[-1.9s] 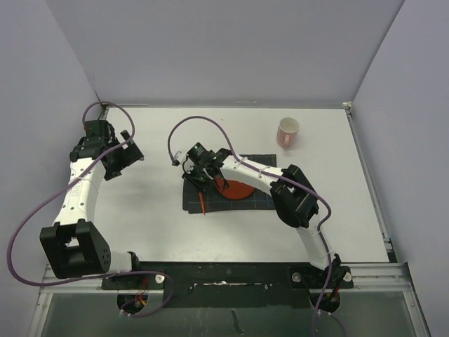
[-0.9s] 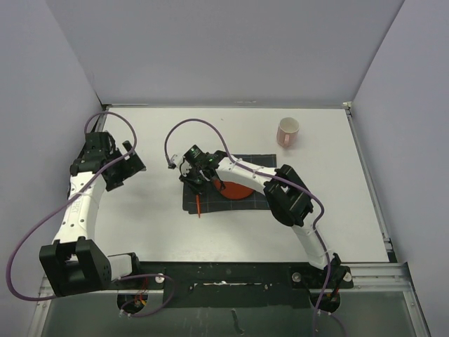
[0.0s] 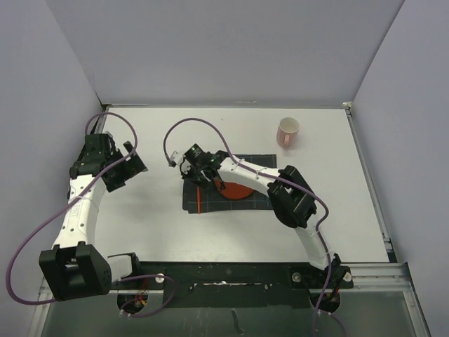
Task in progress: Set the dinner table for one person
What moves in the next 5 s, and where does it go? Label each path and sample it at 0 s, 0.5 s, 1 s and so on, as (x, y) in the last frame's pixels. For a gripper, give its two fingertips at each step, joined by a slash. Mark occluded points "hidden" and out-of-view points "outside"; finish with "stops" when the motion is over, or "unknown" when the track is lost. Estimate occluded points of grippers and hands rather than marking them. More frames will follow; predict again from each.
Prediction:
red plate: (236, 179) (236, 179) (236, 179) (236, 179) (236, 179) (236, 179) (235, 179) (235, 179) (237, 183) (240, 189) (235, 186)
robot's left gripper: (126, 183)/(146, 169) (128, 182)/(149, 169) (134, 183)/(155, 171) (161, 179)/(182, 172) (165, 183)/(186, 175) (173, 188)/(194, 181) (175, 184)/(195, 177) (173, 183)/(194, 177) (168, 174)/(190, 167) (164, 176)/(187, 170) (164, 180)/(186, 174)
robot's right gripper: (198, 186)/(198, 186) (202, 181)/(202, 181) (206, 176)/(209, 172) (244, 161)/(247, 157) (257, 162)/(261, 158) (256, 167)/(260, 164) (256, 175)/(260, 171) (255, 173)/(259, 169) (252, 177)/(256, 173) (252, 181)/(253, 180) (251, 179)/(251, 179)

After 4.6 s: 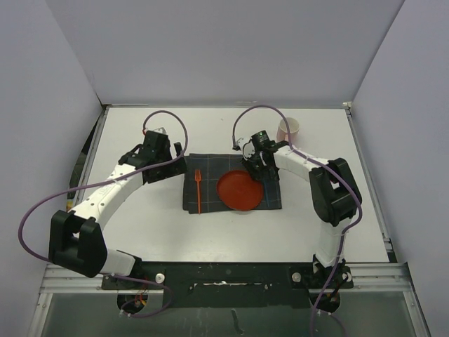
red plate: (240, 190) (234, 185) stops
robot's left gripper: (164, 177)/(187, 170) (164, 180)/(186, 174) (163, 183)/(185, 176) (162, 184)/(185, 177) (162, 186)/(185, 179) (163, 186)/(185, 179) (163, 186)/(185, 179) (163, 186)/(185, 179) (163, 186)/(185, 179) (164, 186)/(186, 179) (165, 189)/(187, 182)
robot's right gripper: (252, 181)/(253, 180) (250, 177)/(250, 177) (238, 170)/(238, 170) (243, 173)/(244, 173) (241, 170)/(241, 170) (241, 170)/(241, 169) (242, 170)/(242, 170) (243, 171)/(243, 171) (242, 173)/(245, 170) (247, 164)/(251, 159) (283, 142)/(286, 140)

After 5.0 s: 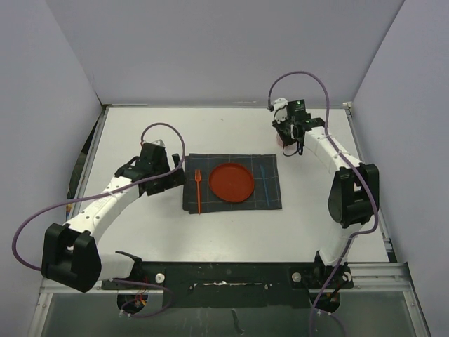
robot's left gripper: (165, 189)/(187, 182) (166, 188)/(188, 181) (168, 190)/(190, 184) (170, 191)/(194, 188) (168, 193)/(192, 190) (170, 194)/(194, 190) (173, 195)/(197, 192) (175, 192)/(198, 189) stops
robot's right gripper: (283, 141)/(286, 140) (292, 145)/(295, 144) (274, 153)/(291, 148) (276, 146)/(292, 142) (279, 148)/(287, 146) (284, 143)/(289, 142) (293, 147)/(298, 146) (290, 144)/(297, 142) (296, 141)/(298, 140) (294, 102)/(315, 92) (290, 129)/(307, 122)

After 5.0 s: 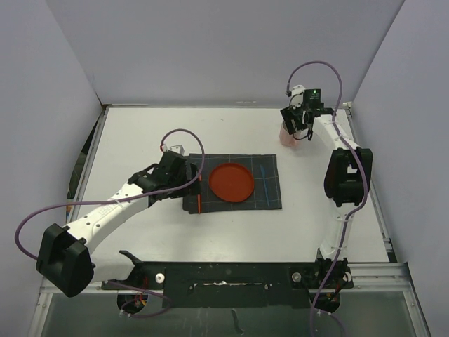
pink mug: (290, 133) (291, 135) (290, 131) (291, 131) (284, 143) (269, 153) (266, 154) (274, 152) (283, 148) (280, 147) (273, 148)
robot's left gripper: (177, 193)/(200, 190) (179, 193)/(202, 190) (179, 194)/(202, 191) (180, 196)/(202, 193) (183, 196)/(205, 193) (183, 199)/(205, 196) (182, 200)/(205, 197) (184, 203)/(206, 200) (199, 184)/(218, 183) (211, 178)/(233, 181) (205, 186)/(227, 189)
robot's right gripper: (290, 129)/(307, 122) (297, 133)/(306, 129) (297, 115)/(298, 115) (295, 132)/(295, 132) (290, 132)/(290, 132) (269, 147)/(269, 147) (270, 145)/(270, 145) (270, 148)/(271, 147) (279, 141)/(279, 141) (292, 141)/(293, 141) (278, 140)/(278, 140)

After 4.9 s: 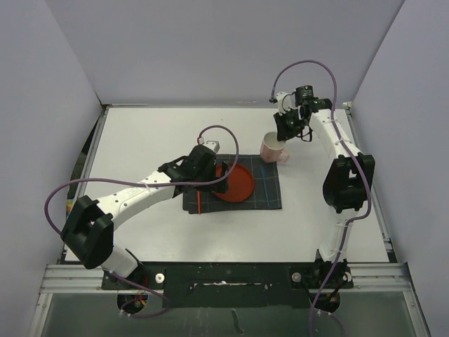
pink mug: (273, 147) (271, 152) (267, 152) (267, 153) stops
robot's left gripper: (206, 185)/(228, 188) (201, 191)/(223, 193) (201, 192)/(223, 194) (200, 193)/(222, 195) (200, 193)/(222, 194) (195, 187)/(217, 188) (195, 187)/(217, 188) (196, 182)/(218, 183) (228, 128)/(241, 134) (254, 155)/(266, 165) (241, 136)/(254, 145)
robot's right gripper: (278, 140)/(278, 139) (275, 144)/(275, 144) (270, 144)/(270, 144) (269, 145)/(270, 145) (269, 149)/(270, 148) (272, 149)/(272, 149) (271, 147)/(276, 143) (271, 138)/(276, 134) (302, 154)/(307, 150) (316, 171)/(320, 168) (296, 181)/(299, 178)

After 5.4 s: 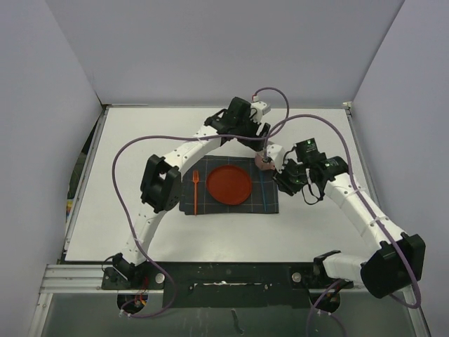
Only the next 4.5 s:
robot's left gripper: (253, 138)/(266, 146) (252, 148)/(264, 155) (249, 150)/(261, 157) (249, 149)/(262, 156) (249, 149)/(262, 156) (249, 150)/(262, 156) (250, 149)/(262, 156) (250, 149)/(262, 157) (250, 149)/(264, 157) (252, 150)/(266, 159)
robot's right gripper: (279, 189)/(281, 185) (270, 194)/(274, 189) (258, 194)/(262, 189) (258, 192)/(261, 187) (263, 195)/(266, 190) (261, 196)/(265, 191) (259, 199)/(261, 195) (258, 201)/(259, 199) (260, 201)/(263, 197) (265, 189)/(268, 184)

